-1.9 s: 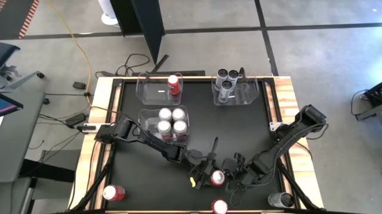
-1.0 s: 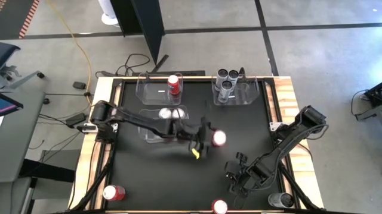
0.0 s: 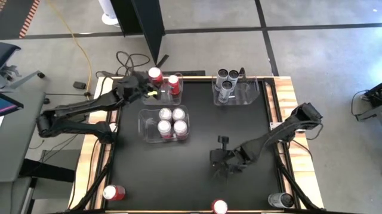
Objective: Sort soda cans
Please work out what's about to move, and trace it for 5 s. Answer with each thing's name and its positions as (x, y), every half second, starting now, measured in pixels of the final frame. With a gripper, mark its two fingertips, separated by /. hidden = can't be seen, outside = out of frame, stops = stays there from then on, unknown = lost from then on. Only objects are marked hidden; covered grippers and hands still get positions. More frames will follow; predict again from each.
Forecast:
red soda can: (156, 77) (159, 76) (161, 78) (161, 78) (162, 79) (162, 80) stops
robot's left gripper: (155, 73)/(164, 79) (158, 74)/(166, 78) (158, 75)/(167, 79) (158, 75)/(167, 78) (158, 76)/(168, 80) (159, 76)/(169, 80) (157, 75)/(169, 80) (155, 68)/(167, 73) (159, 72)/(169, 83) (177, 107)/(178, 125) (182, 138)/(177, 157)
robot's right gripper: (210, 155)/(210, 155) (201, 148)/(201, 148) (202, 147)/(202, 147) (202, 147)/(202, 147) (201, 148)/(201, 147) (201, 148)/(201, 148) (202, 148)/(202, 148) (201, 148)/(201, 148) (202, 146)/(202, 144) (226, 156)/(227, 146) (238, 179)/(239, 167)

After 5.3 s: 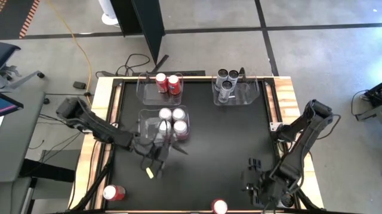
red soda can: (219, 206) (219, 206) (219, 206) (219, 206) (216, 203) (212, 196) (205, 181) (193, 155) (181, 130) (167, 101) (159, 80)
robot's left gripper: (188, 155)/(181, 173) (198, 181)/(191, 197) (207, 192)/(201, 208) (212, 198)/(206, 213) (214, 197)/(209, 213) (216, 191)/(212, 207) (219, 185)/(216, 198) (219, 170)/(218, 184) (202, 130)/(204, 145) (166, 86)/(172, 98) (162, 68)/(168, 78)
robot's right gripper: (242, 191)/(241, 178) (242, 208)/(241, 195) outside/(233, 205) outside/(228, 204) (221, 210)/(222, 198) (214, 203)/(216, 191) (216, 201)/(217, 189) (223, 199)/(224, 187) (212, 183)/(213, 172) (197, 160)/(198, 148) (184, 112)/(184, 109)

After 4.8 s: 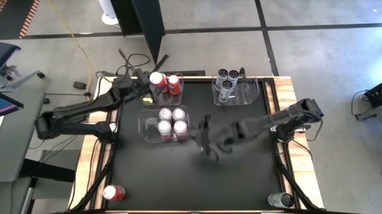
red soda can: (158, 81) (161, 77) (160, 82) (160, 86) (162, 90) (165, 91) stops
robot's left gripper: (161, 74)/(168, 84) (163, 70)/(169, 79) (163, 75)/(169, 84) (161, 80)/(167, 88) (163, 85)/(169, 92) (167, 85)/(173, 92) (167, 85)/(173, 92) (166, 84)/(173, 93) (166, 82)/(173, 91) (158, 82)/(165, 94) (152, 106)/(152, 121)
robot's right gripper: (188, 137)/(189, 128) (180, 84)/(180, 84) (174, 77)/(174, 77) (177, 72)/(177, 72) (176, 73)/(176, 73) (176, 74)/(176, 74) (176, 74)/(176, 74) (176, 74)/(176, 74) (176, 74)/(176, 74) (176, 75)/(176, 75) (174, 81)/(174, 81)

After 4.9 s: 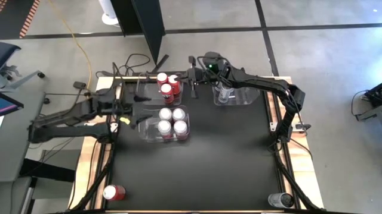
red soda can: (114, 193) (114, 193) (114, 193) (114, 193) (114, 193) (114, 193) hidden hidden hidden hidden (141, 116)
robot's left gripper: (152, 99)/(154, 114) (145, 134)/(141, 149) (120, 157)/(120, 172) (106, 183)/(110, 200) (103, 181)/(107, 198) (108, 182)/(110, 200) (110, 185)/(113, 202) (112, 185)/(114, 202) (113, 188)/(114, 203) (118, 173)/(120, 188) (135, 122)/(140, 135)
robot's right gripper: (175, 79)/(175, 79) (174, 91)/(174, 91) (170, 110)/(170, 110) (168, 116)/(168, 116) (168, 124)/(168, 124) (168, 127)/(168, 127) (168, 131)/(168, 131) (169, 135)/(169, 135) (169, 137)/(169, 137) (170, 133)/(170, 133) (185, 130)/(185, 130)

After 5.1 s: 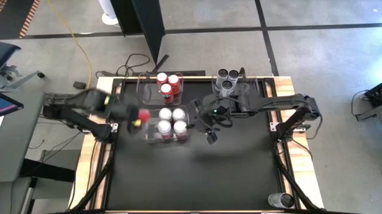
red soda can: (141, 116) (140, 87) (147, 82) (150, 84) stops
robot's left gripper: (134, 111)/(141, 122) (138, 82)/(146, 90) (146, 80)/(152, 87) (148, 79)/(155, 87) (147, 75)/(155, 85) (148, 71)/(156, 81) (186, 82)/(189, 98) (217, 129)/(214, 147) (239, 157)/(234, 174) (255, 176)/(248, 192) (257, 176)/(251, 192)
robot's right gripper: (186, 129)/(186, 129) (193, 124)/(193, 124) (198, 124)/(198, 124) (199, 121)/(199, 121) (199, 121)/(199, 121) (202, 122)/(202, 122) (223, 133)/(223, 133) (243, 139)/(243, 139) (246, 150)/(246, 150) (251, 165)/(251, 165) (257, 173)/(257, 173)

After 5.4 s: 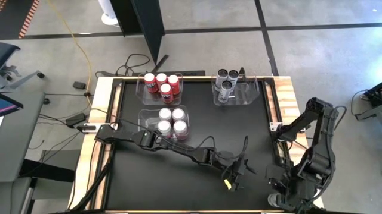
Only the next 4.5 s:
silver can with black top: (281, 200) (281, 200) (281, 200) (281, 200) (281, 200) (281, 200) hidden hidden hidden (211, 100)
robot's left gripper: (257, 174)/(251, 190) (258, 171)/(254, 187) (260, 169)/(256, 185) (260, 169)/(255, 186) (259, 171)/(255, 187) (258, 176)/(253, 193) (254, 168)/(249, 187) (228, 142)/(225, 167) (164, 107)/(167, 121) (148, 115)/(148, 115)
robot's right gripper: (273, 189)/(273, 187) (292, 212)/(294, 195) (291, 213)/(294, 196) (284, 209)/(288, 192) (280, 209)/(284, 194) (281, 209)/(284, 196) (271, 200)/(273, 187) (246, 180)/(246, 167) (221, 146)/(221, 134) (214, 109)/(216, 97)

